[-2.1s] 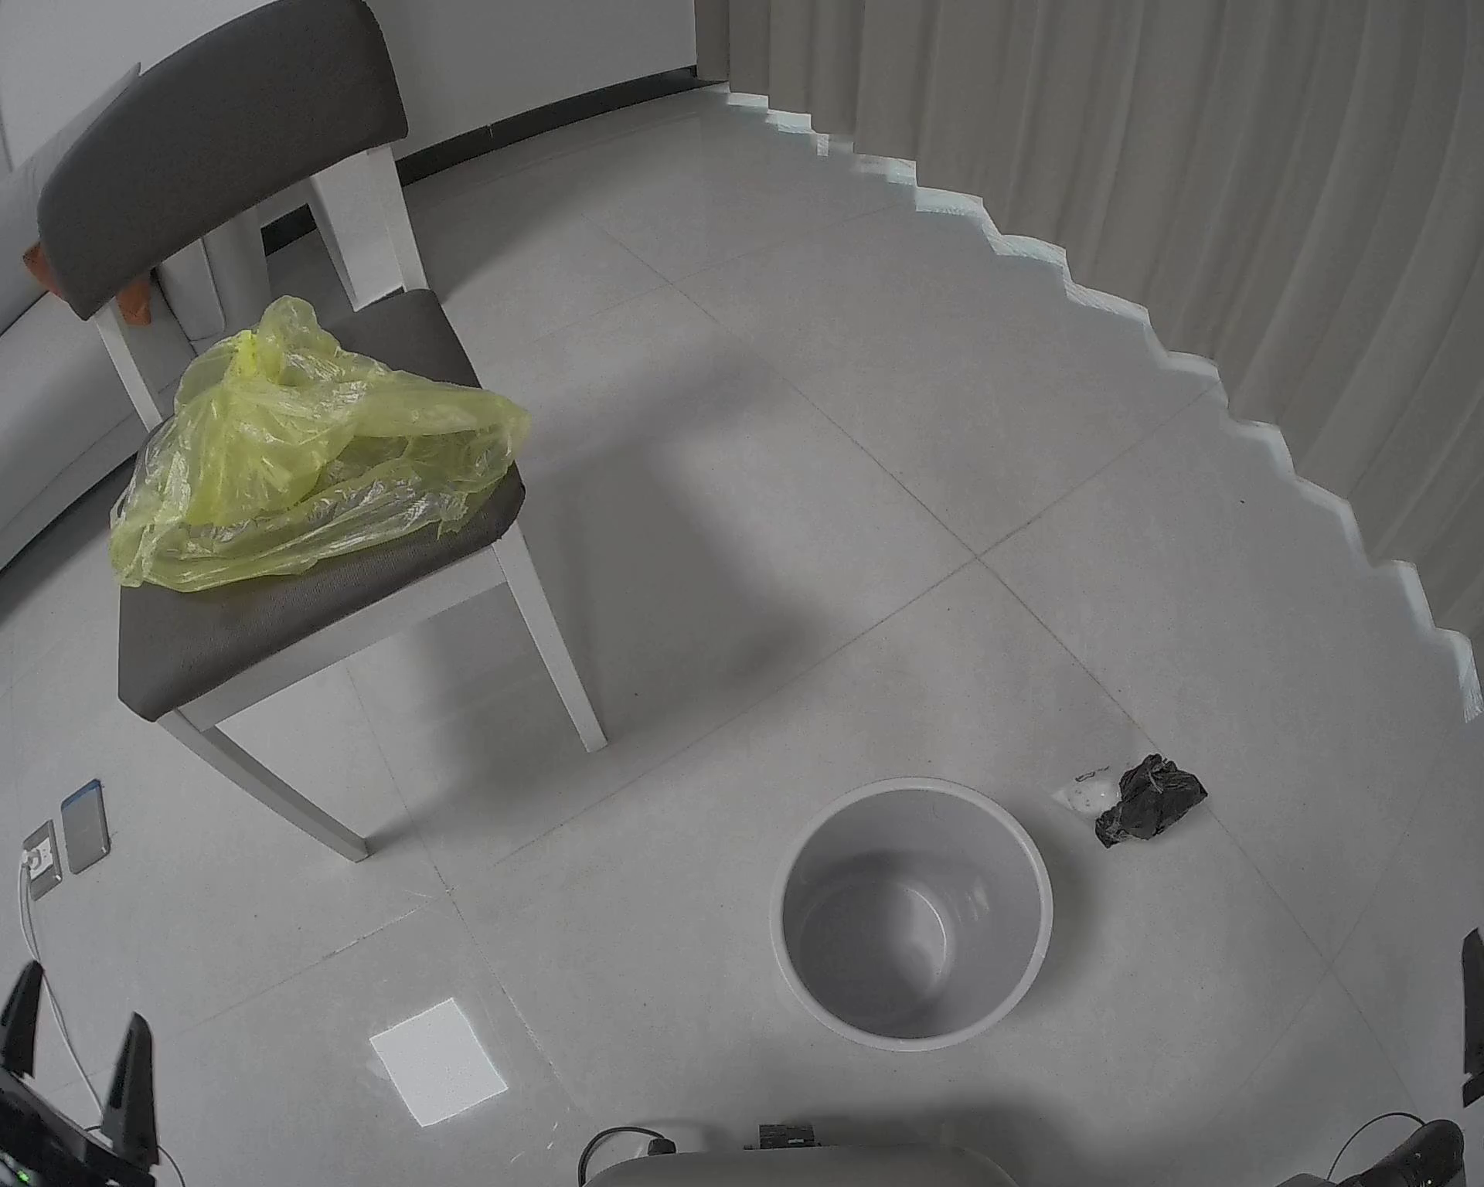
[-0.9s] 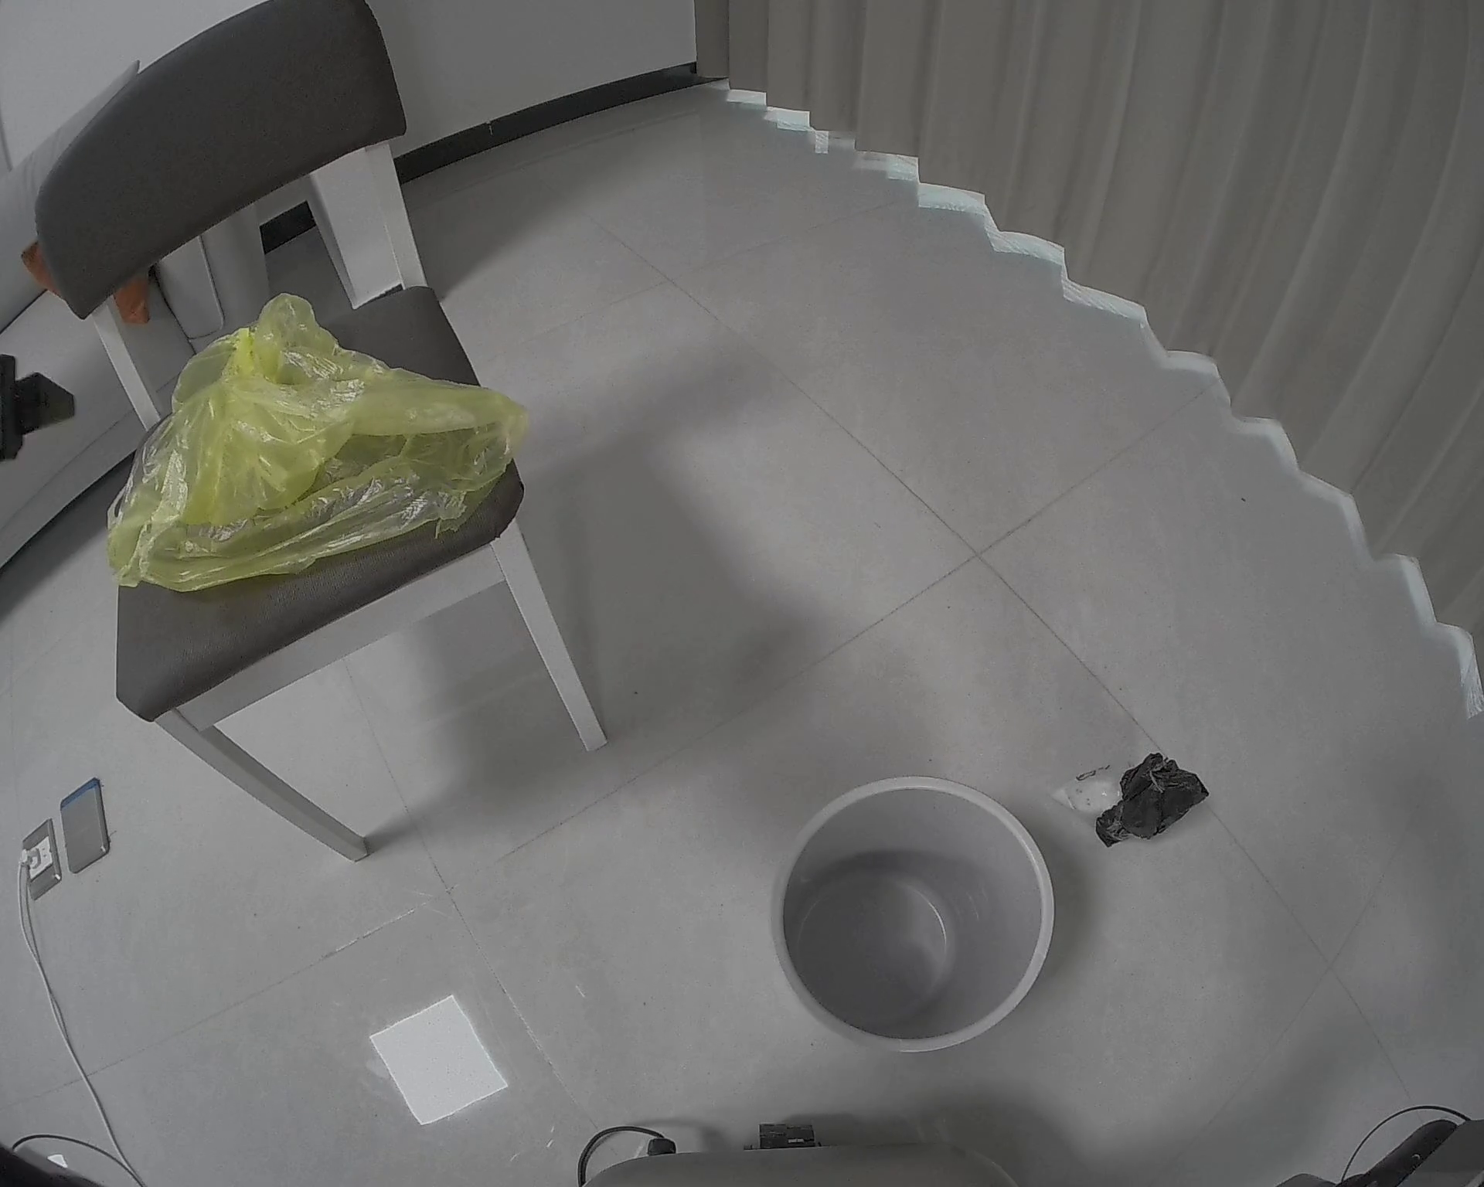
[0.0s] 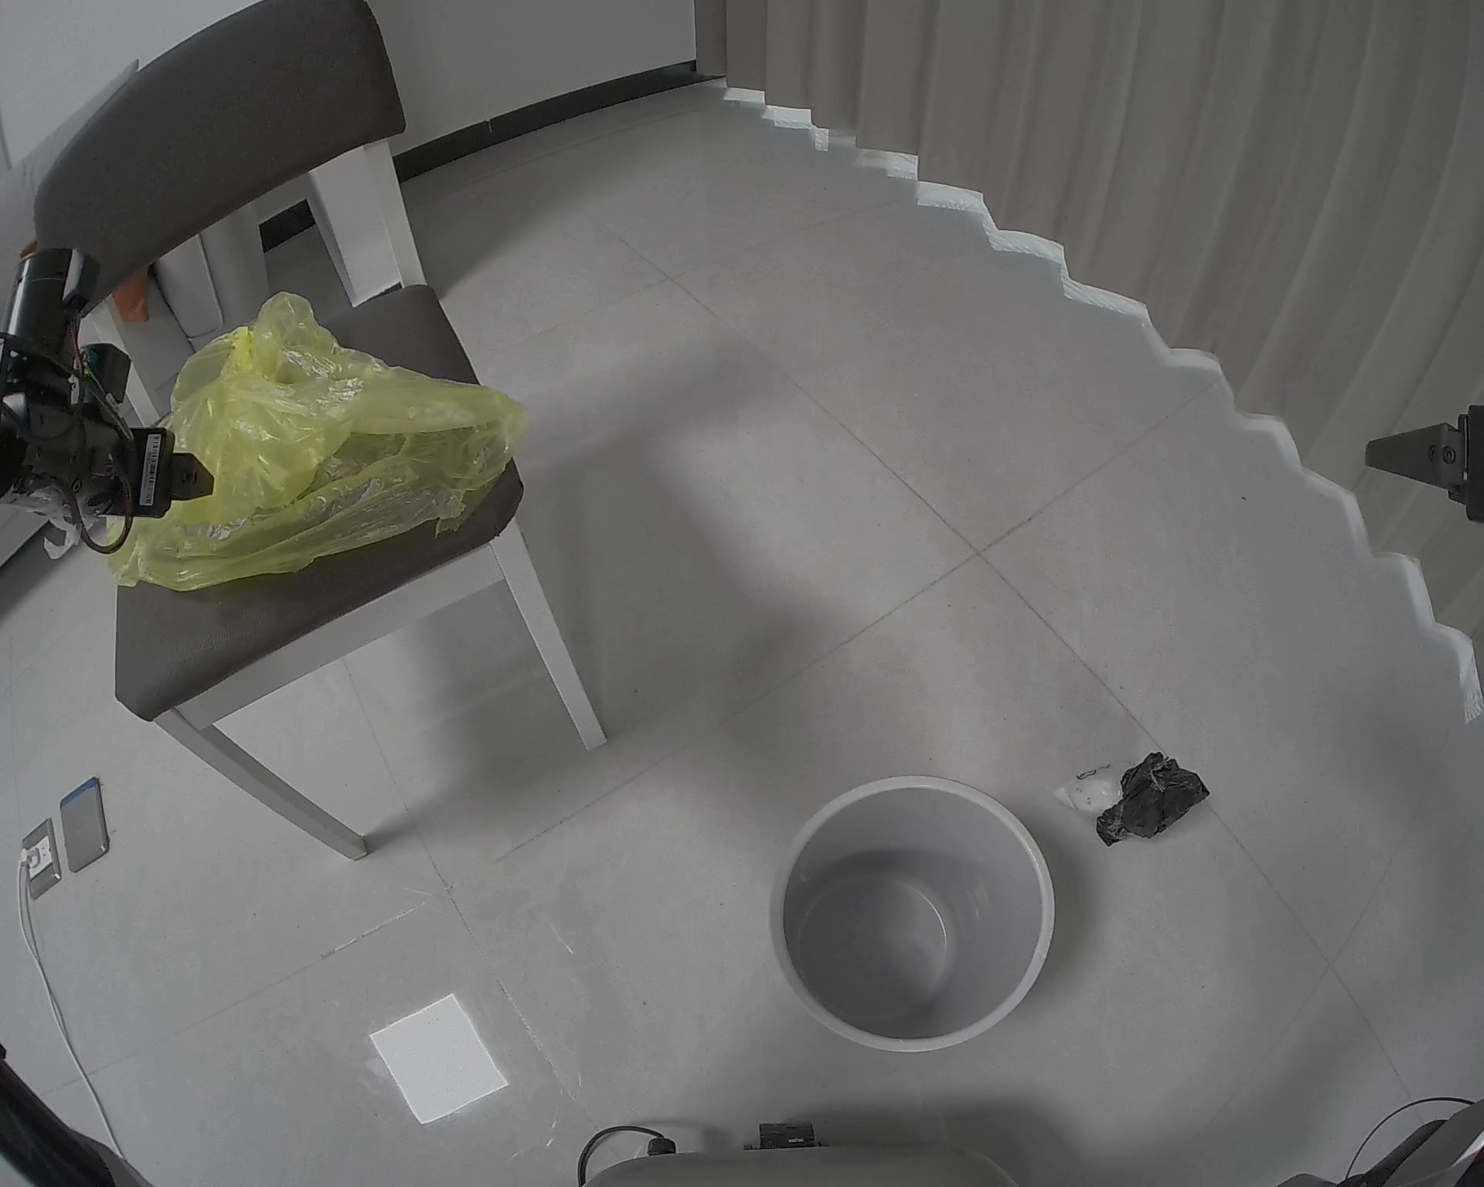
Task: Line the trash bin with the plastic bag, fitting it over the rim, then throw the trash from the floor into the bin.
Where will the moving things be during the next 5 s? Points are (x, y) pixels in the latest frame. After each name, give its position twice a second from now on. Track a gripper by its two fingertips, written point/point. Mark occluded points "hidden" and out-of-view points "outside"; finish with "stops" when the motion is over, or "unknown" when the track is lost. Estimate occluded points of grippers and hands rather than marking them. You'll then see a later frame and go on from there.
yellow plastic bag: (301, 457) (311, 452) (315, 452) (378, 440) (441, 429) (459, 361) (447, 340) (424, 336) (575, 482) (869, 684) (946, 771)
robot's left gripper: (108, 479)/(204, 484) (129, 498)/(209, 504) (169, 490)/(174, 490) (201, 433)/(206, 433) (233, 348)/(239, 347) (205, 293)/(209, 290) (159, 288)/(164, 285) (140, 285)/(144, 282) (304, 373)/(310, 370) (621, 508)/(630, 506) (719, 569)/(727, 566)
robot's right gripper: (1372, 443)/(1451, 481) (1387, 399)/(1463, 442) (1384, 397)/(1460, 428) (1202, 406)/(1295, 405) (962, 489)/(1083, 474) (803, 498)/(935, 481) (676, 403)/(820, 414) (736, 509)/(743, 508) (891, 739)/(898, 737) (1136, 930)/(1141, 927) (1189, 973)/(1193, 969)

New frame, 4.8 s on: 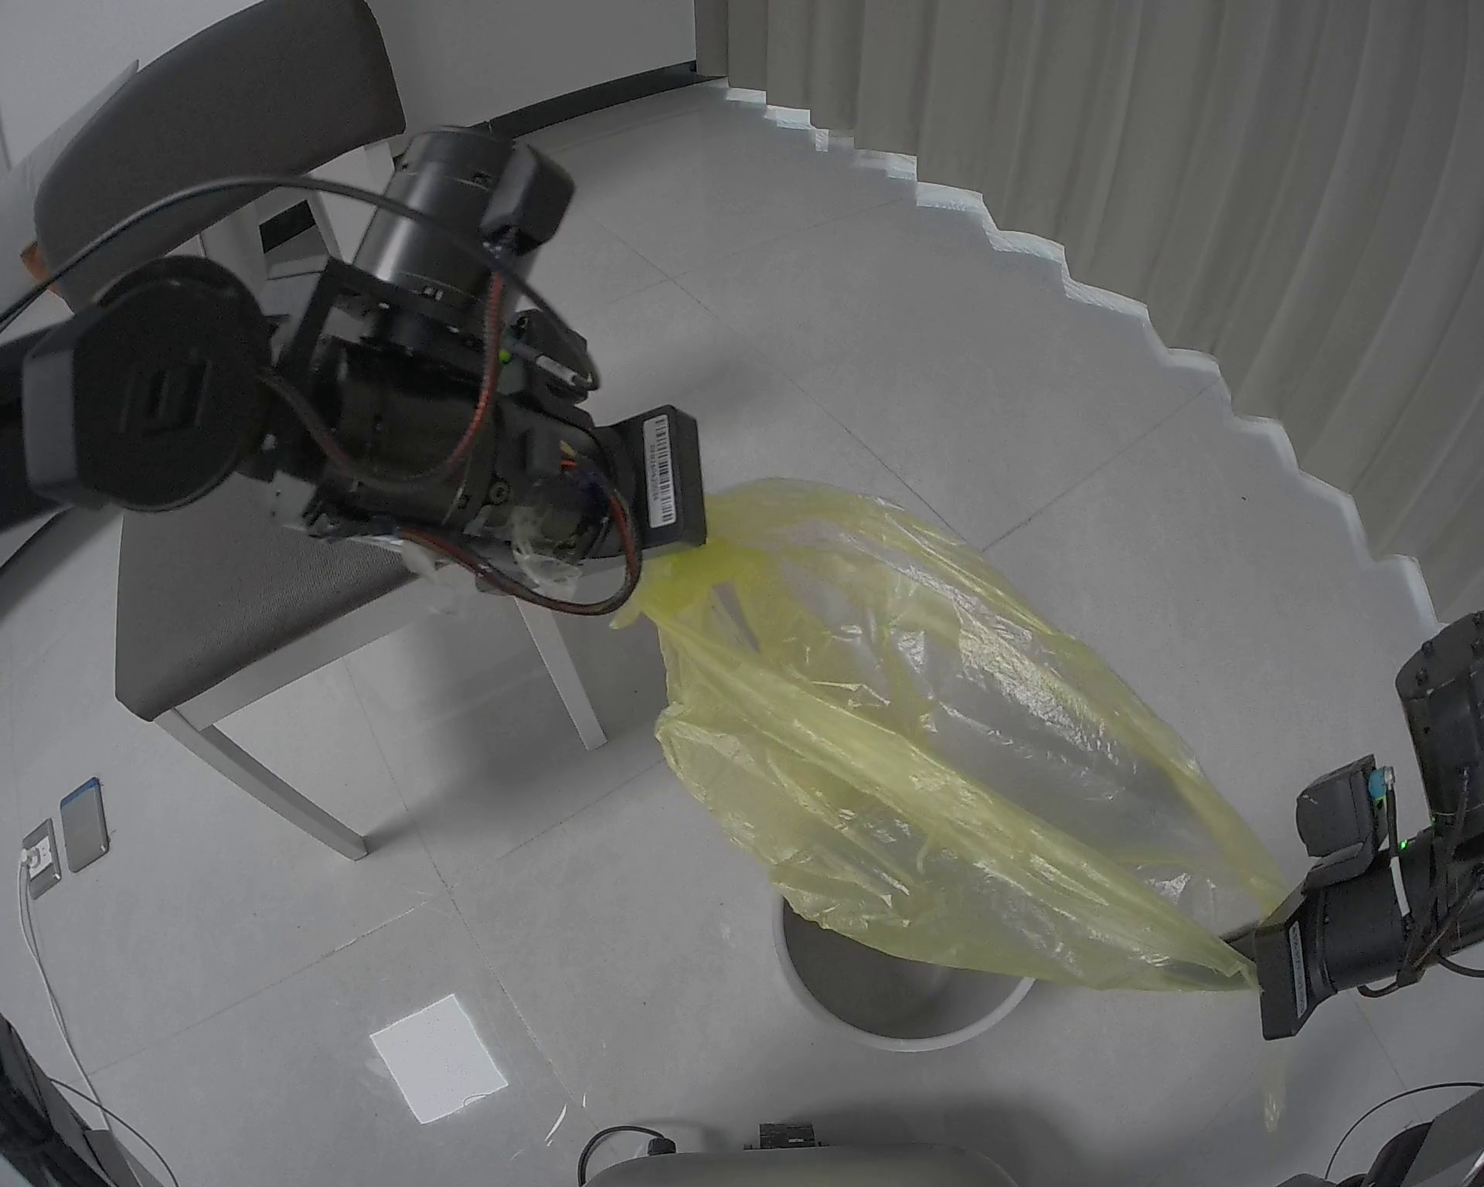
yellow plastic bag: (932, 756) (967, 793) (997, 784) (1039, 798) (1033, 823) (960, 824) (943, 832) (943, 861) stops
robot's left gripper: (700, 543)/(708, 541) (764, 576)/(771, 573) (862, 581)/(869, 577) (906, 605)/(913, 601) (871, 682)/(877, 678) (776, 766)/(783, 763) (797, 771)/(803, 768) (796, 847)/(802, 845) (786, 810)/(791, 808) stops
robot's right gripper: (1174, 966)/(1178, 963) (1201, 985)/(1205, 981) (1205, 967)/(1209, 963) (1250, 969)/(1254, 966) (1221, 949)/(1225, 945) (1105, 855)/(1110, 852) (1090, 842)/(1094, 839) (1081, 886)/(1086, 883) (1068, 855)/(1072, 853) (1068, 854)/(1072, 852) (1078, 838)/(1093, 831)

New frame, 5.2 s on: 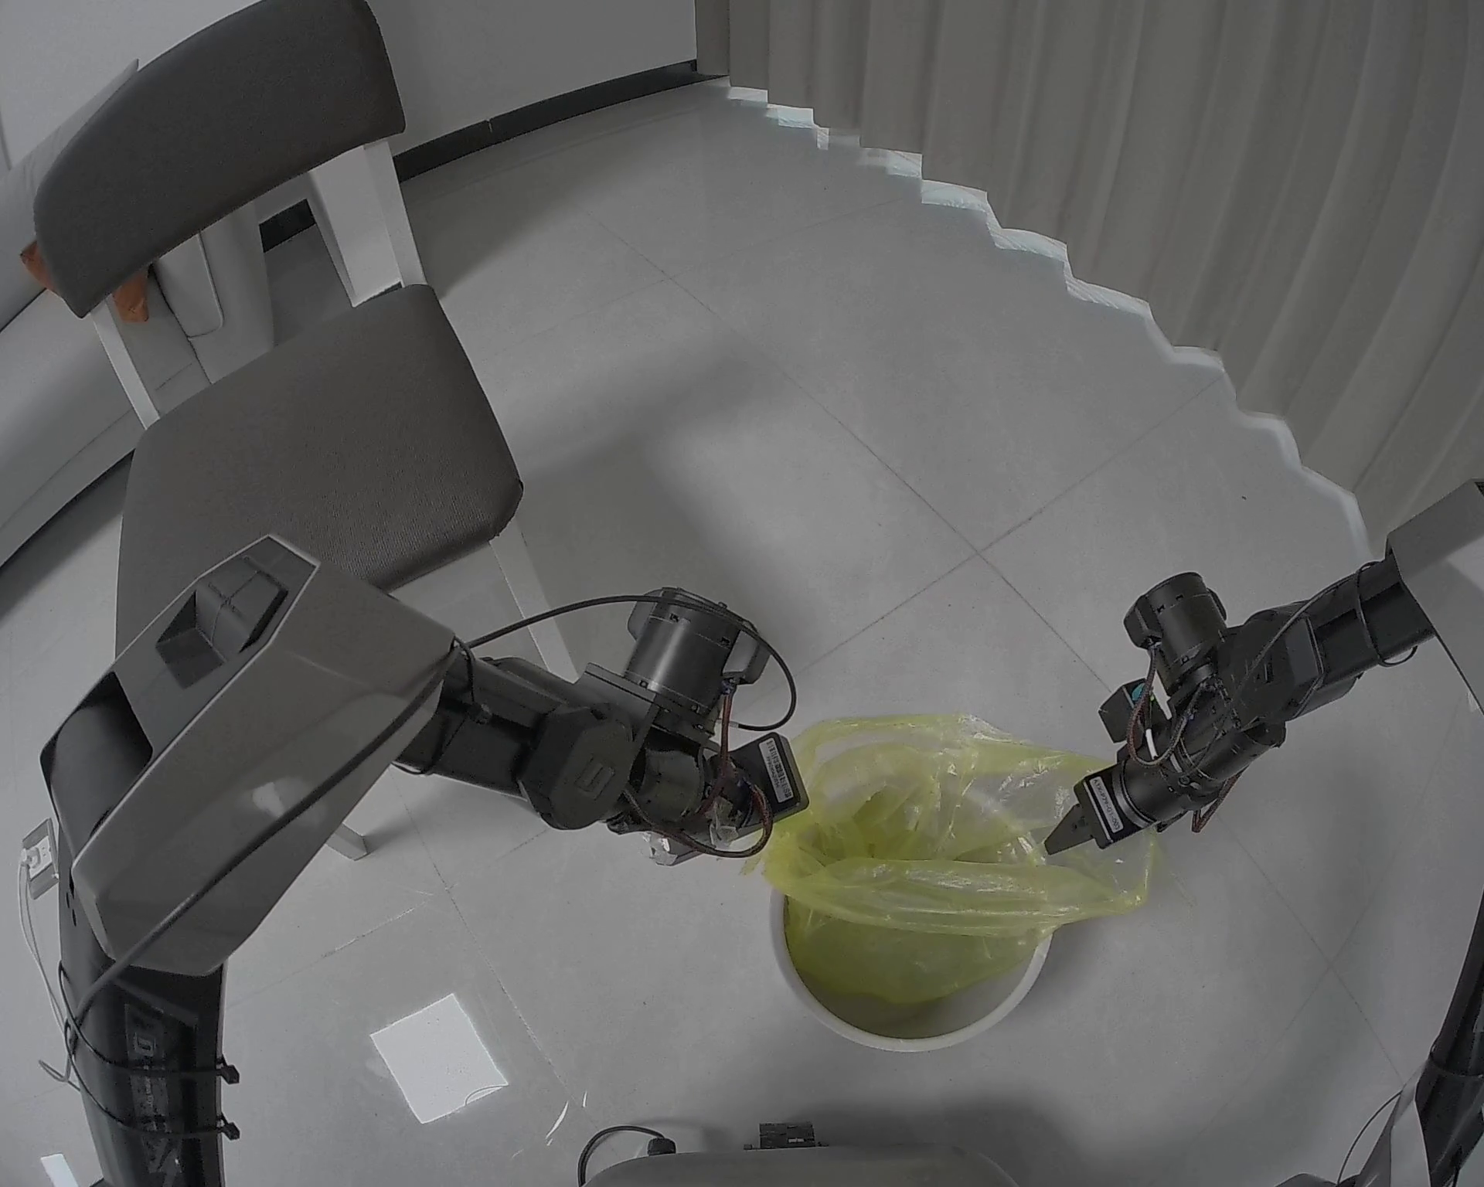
yellow plastic bag: (937, 853) (946, 853) (946, 855) (941, 857) (937, 858) (932, 860) (929, 837) (927, 814) stops
robot's left gripper: (775, 817)/(781, 814) (730, 850)/(827, 810) (707, 856)/(818, 812) (705, 850)/(820, 809) (706, 850)/(821, 810) (714, 877)/(833, 845) (705, 856)/(824, 820) (701, 833)/(821, 797) (729, 827)/(848, 801) (749, 807)/(807, 794) (769, 800)/(774, 798)
robot's right gripper: (1048, 846)/(1122, 815) (1056, 745)/(1142, 708) (1005, 803)/(1088, 742) (993, 897)/(1062, 819) (996, 944)/(1056, 860) (998, 953)/(1057, 868) (997, 949)/(1057, 865) (989, 924)/(1050, 840) stops

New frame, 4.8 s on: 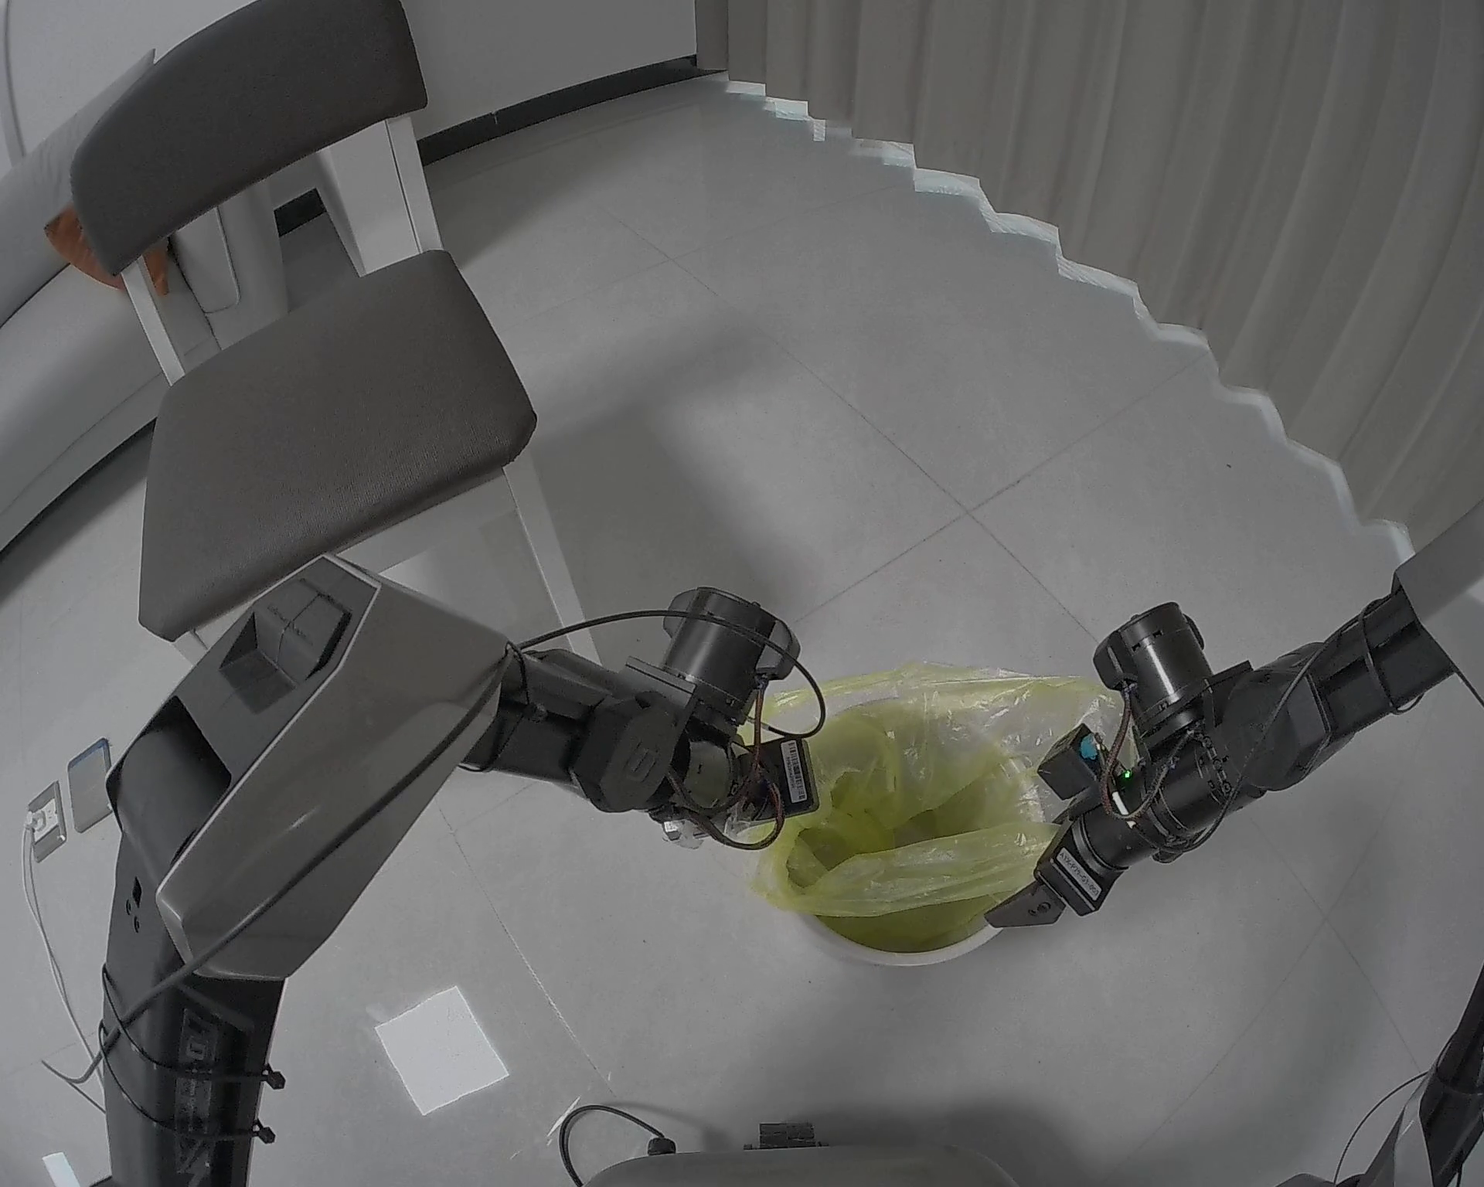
yellow plastic bag: (923, 802) (918, 811) (916, 825) (916, 858) (911, 874) (907, 874) (905, 873) (909, 867) (913, 861) stops
robot's left gripper: (777, 805)/(782, 803) (758, 795)/(763, 793) (723, 838)/(729, 836) (735, 873)/(741, 872) (733, 881)/(739, 880) (725, 894)/(731, 893) (714, 878)/(720, 878) (708, 878)/(729, 877) (657, 880)/(771, 873) (626, 892)/(746, 882) (616, 899)/(740, 890)
robot's right gripper: (992, 914)/(1054, 831) (1021, 897)/(1030, 883) (1056, 931)/(1059, 926) (1051, 963)/(1053, 958) (1050, 976)/(1053, 972) (1040, 985)/(1042, 981) (1037, 971)/(1040, 967) (1031, 972)/(1041, 957) (1014, 997)/(1070, 911) (1024, 1015)/(1082, 924) (1026, 1009)/(1086, 915)

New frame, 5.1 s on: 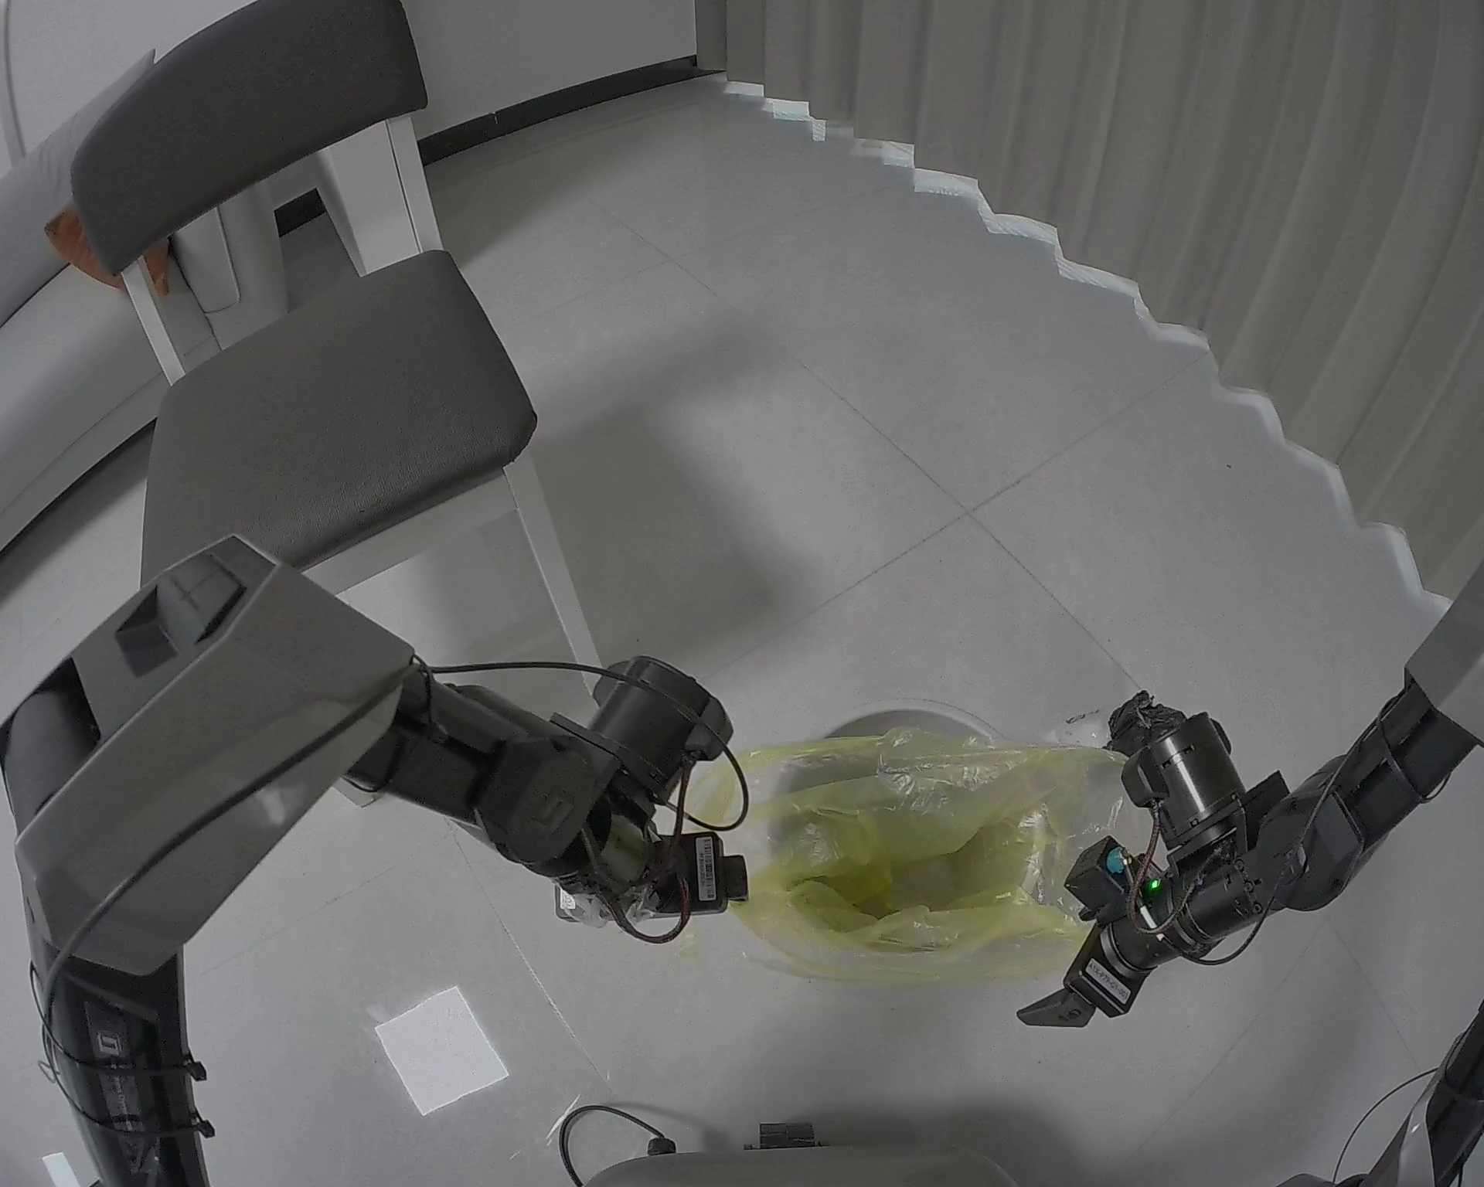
robot's left gripper: (626, 911)/(750, 905) (644, 934)/(764, 946) (655, 927)/(776, 919) (658, 931)/(777, 909) (668, 967)/(789, 945) (674, 926)/(788, 883) (672, 1009)/(797, 1011) (648, 1001)/(779, 986) (605, 930)/(744, 922) (667, 860)/(810, 840) (681, 885)/(822, 868)
robot's right gripper: (1024, 1013)/(1083, 919) (1012, 1021)/(1071, 928) (1006, 1012)/(1068, 922) (1003, 1015)/(1065, 925) (991, 1028)/(1053, 937) (983, 1038)/(1045, 946) (981, 1040)/(1043, 947) (995, 1032)/(1058, 940) (1014, 981)/(1084, 888) (1007, 980)/(1074, 886) (991, 963)/(1054, 872)

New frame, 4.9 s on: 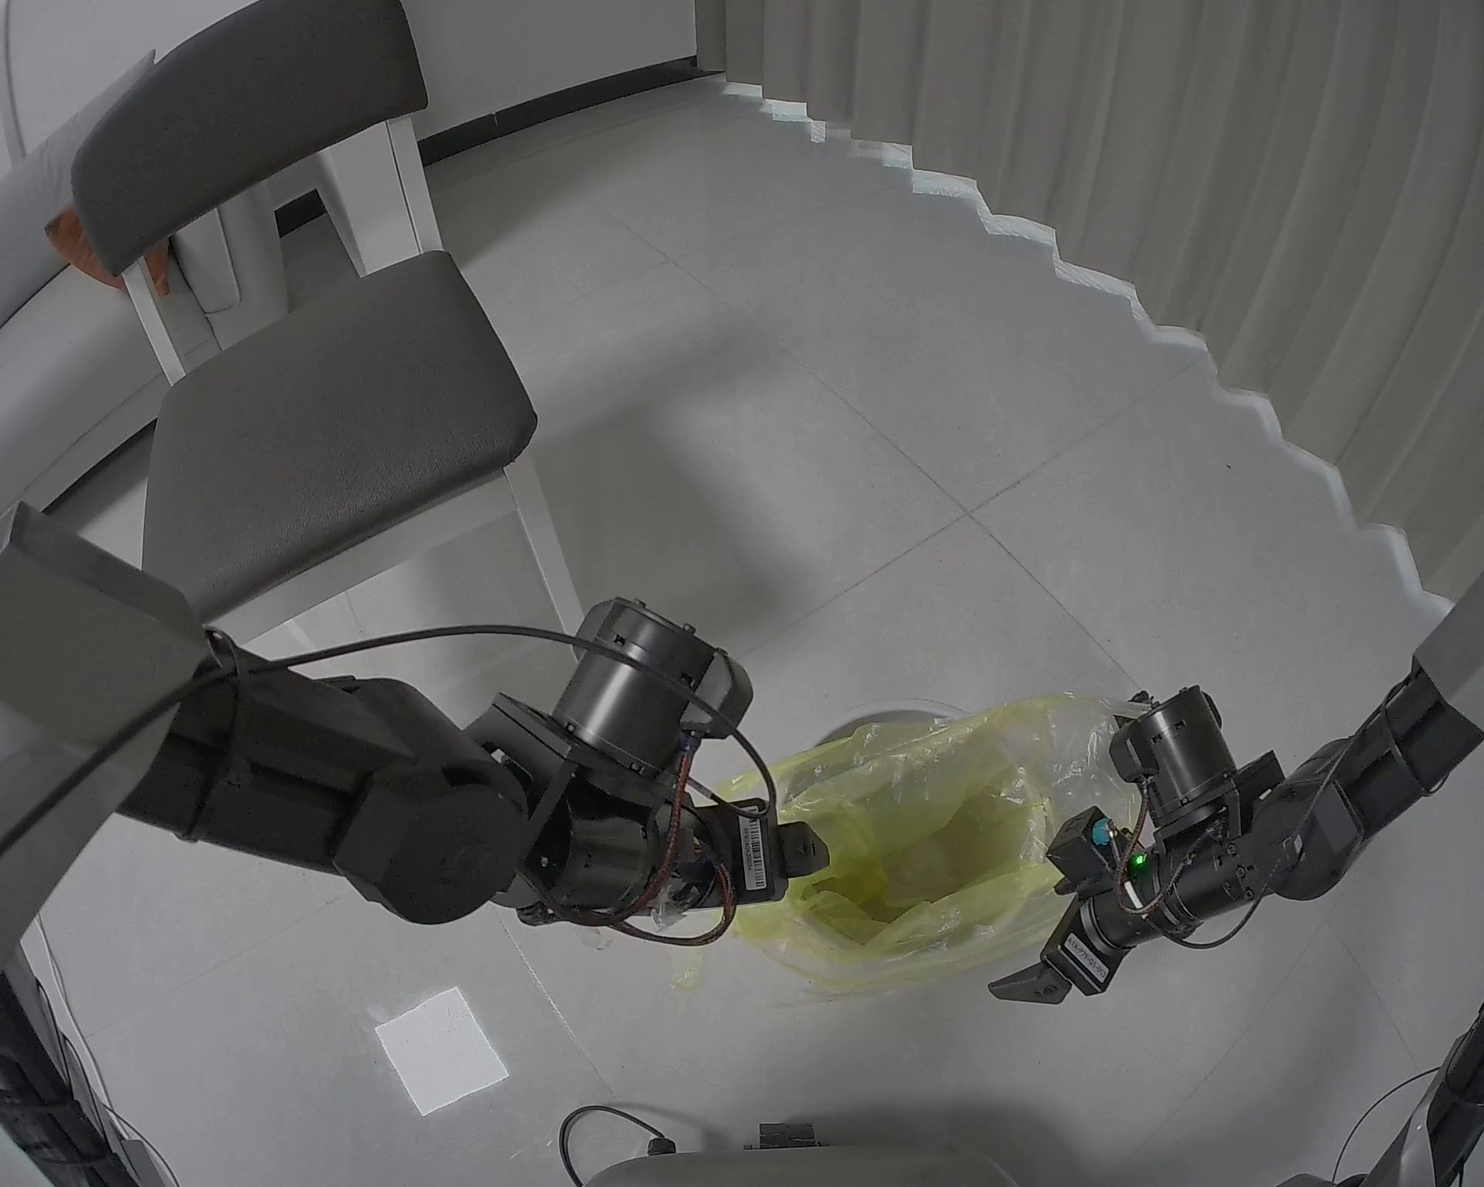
yellow plastic bag: (914, 844) (911, 842) (915, 846) (919, 848) (924, 848) (930, 847) (936, 847) (939, 847) stops
robot's left gripper: (682, 881)/(823, 863) (663, 901)/(804, 885) (661, 906)/(801, 891) (663, 911)/(803, 897) (668, 915)/(802, 902) (693, 908)/(824, 894) (701, 919)/(829, 906) (708, 911)/(830, 901) (756, 911)/(762, 911) (746, 927)/(753, 927) (755, 911)/(762, 911)
robot's right gripper: (995, 979)/(1057, 886) (989, 963)/(1048, 875) (1024, 955)/(1027, 951) (1023, 1011)/(1025, 1006) (1013, 1014)/(1015, 1010) (1059, 989)/(1061, 984) (1016, 1015)/(1065, 915) (1008, 1022)/(1054, 925) (1028, 975)/(1030, 970) (1033, 999)/(1035, 994) (1033, 996)/(1035, 992)

